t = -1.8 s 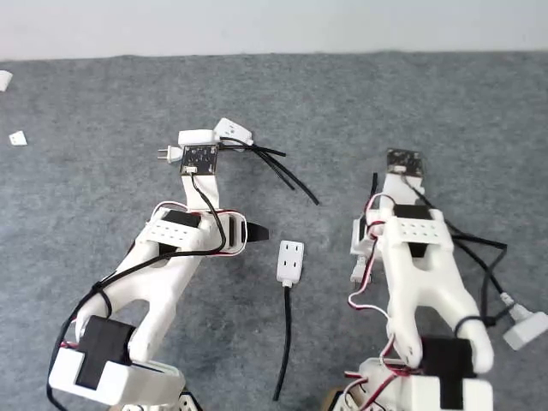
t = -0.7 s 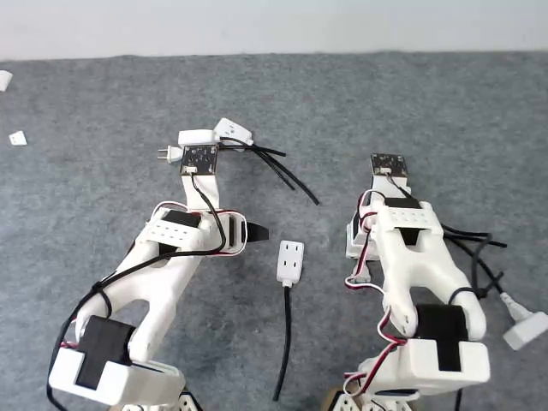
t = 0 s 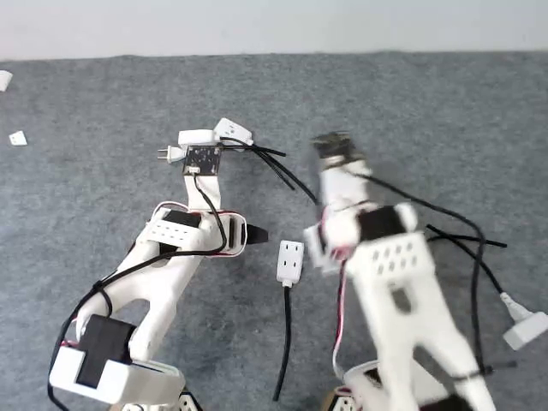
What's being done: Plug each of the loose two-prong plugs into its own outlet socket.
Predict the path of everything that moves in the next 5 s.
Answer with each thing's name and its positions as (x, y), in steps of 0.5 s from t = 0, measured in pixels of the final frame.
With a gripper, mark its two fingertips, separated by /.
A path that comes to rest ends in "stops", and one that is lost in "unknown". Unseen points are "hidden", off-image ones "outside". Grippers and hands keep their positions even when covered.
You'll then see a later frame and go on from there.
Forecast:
left gripper: (198, 233)/(267, 235) (206, 232)/(237, 242) (215, 235)/(242, 249) (223, 241)/(247, 258) (231, 254)/(252, 270) (236, 260)/(254, 277) (239, 262)/(255, 281) (235, 259)/(253, 278) (210, 230)/(240, 239) stops
right gripper: (330, 240)/(322, 242) (286, 248)/(278, 254) (285, 243)/(277, 249) (285, 238)/(277, 244) (286, 237)/(278, 243) (288, 234)/(280, 239) (291, 229)/(283, 233) (296, 228)/(288, 232) (303, 228)/(294, 231) (297, 231)/(289, 234) (294, 229)/(286, 232)

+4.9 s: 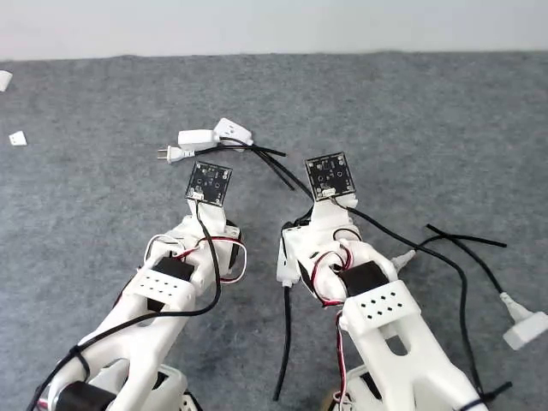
white outlet socket: (290, 262) (290, 262) (289, 264) (287, 266) (282, 267) (277, 268) (271, 269) (344, 279) (436, 292) (492, 298) (494, 296)
left gripper: (208, 229)/(239, 235) (208, 229)/(239, 235) (208, 229)/(239, 235) (208, 229)/(239, 235) (197, 226)/(228, 230) (183, 222)/(214, 223) (169, 219)/(200, 215) (172, 217)/(215, 214) (180, 216)/(237, 215) (179, 208)/(247, 205) (168, 185)/(236, 174)
right gripper: (295, 229)/(286, 232) (294, 227)/(285, 230) (294, 231)/(285, 234) (294, 237)/(285, 239) (290, 243)/(281, 246) (285, 248)/(276, 252) (280, 254)/(272, 258) (351, 261)/(343, 262) (440, 269)/(433, 265) (500, 274)/(493, 263) (448, 269)/(436, 262)

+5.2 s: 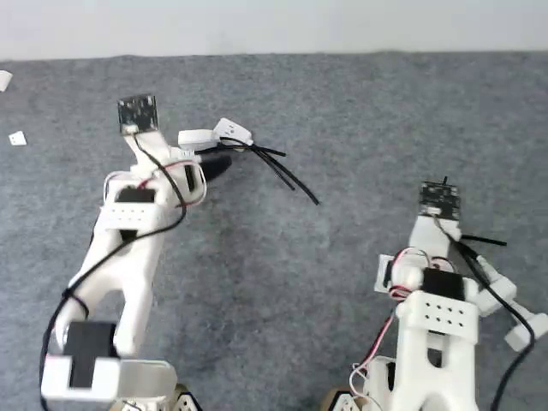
white outlet socket: (198, 139) hidden hidden hidden (213, 130) (214, 132) (212, 135) (212, 135) (212, 135) (212, 135) (210, 140)
white two-prong plug: (176, 154) hidden hidden hidden hidden hidden (175, 172) (175, 172) hidden hidden hidden
white three-hole outlet socket: (234, 134) (234, 134) (234, 134) (241, 127) (246, 122) stops
left gripper: (164, 176)/(230, 160) (165, 148)/(225, 136) (169, 141)/(226, 134) (181, 144)/(215, 145) (185, 146)/(218, 145) (183, 148)/(243, 131) (185, 144)/(250, 122) (180, 147)/(242, 119) (192, 152)/(249, 122) (194, 150)/(247, 117) (195, 151)/(238, 123)
right gripper: (409, 265)/(394, 263) (399, 265)/(383, 265) (398, 266)/(382, 266) (398, 266)/(381, 266) (397, 266)/(381, 266) (396, 266)/(380, 266) (392, 267)/(376, 267) stops

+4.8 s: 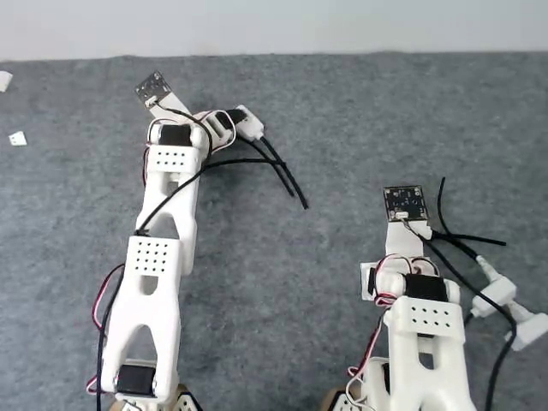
white outlet socket: (212, 135) (208, 147) (203, 163) (200, 193) (204, 233) (226, 268) (233, 268) (238, 268) (244, 271) (251, 274) (251, 274)
left gripper: (196, 149)/(246, 114) (194, 155)/(227, 137) (192, 165)/(212, 161) (190, 193)/(210, 193) (194, 230)/(215, 234) (216, 262)/(237, 270) (203, 255)/(226, 261) (199, 249)/(221, 254) (211, 250)/(234, 257) (224, 251)/(246, 259) (195, 229)/(224, 233)

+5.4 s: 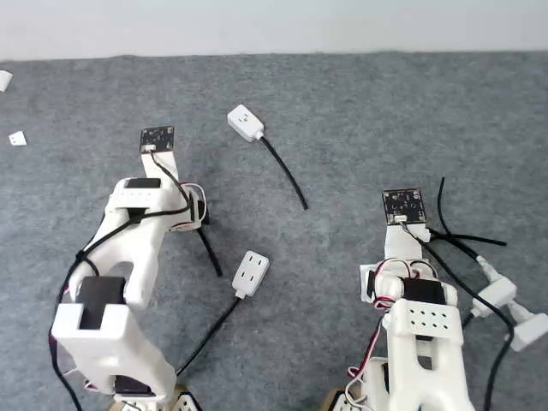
white two-prong plug: hidden hidden hidden hidden (300, 243) (314, 280) (314, 280) (314, 280) hidden hidden hidden
left gripper: (171, 212)/(207, 212) (187, 214)/(200, 215) (195, 216)/(203, 218) (211, 203)/(219, 205) (278, 261)/(286, 267) (246, 263)/(261, 267) (158, 231)/(181, 230) (124, 238)/(155, 232) (125, 240)/(170, 230) stops
right gripper: (390, 271)/(373, 272) (390, 271)/(373, 272) (390, 271)/(373, 272) (390, 271)/(373, 272) (400, 272)/(383, 272) (400, 275)/(387, 278) (366, 279)/(363, 295) (335, 282)/(345, 301) (312, 279)/(327, 298) (303, 276)/(318, 296) (304, 273)/(313, 294)

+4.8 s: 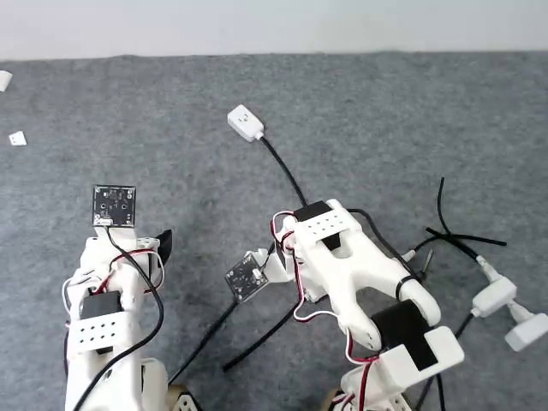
right gripper: (304, 277)/(318, 296) (303, 267)/(307, 289) (304, 274)/(307, 295) (301, 277)/(302, 298) (304, 277)/(305, 298) (304, 280)/(306, 300) (303, 282)/(306, 301) (303, 284)/(308, 302) (303, 286)/(311, 302) (303, 288)/(313, 303) (303, 291)/(311, 305)

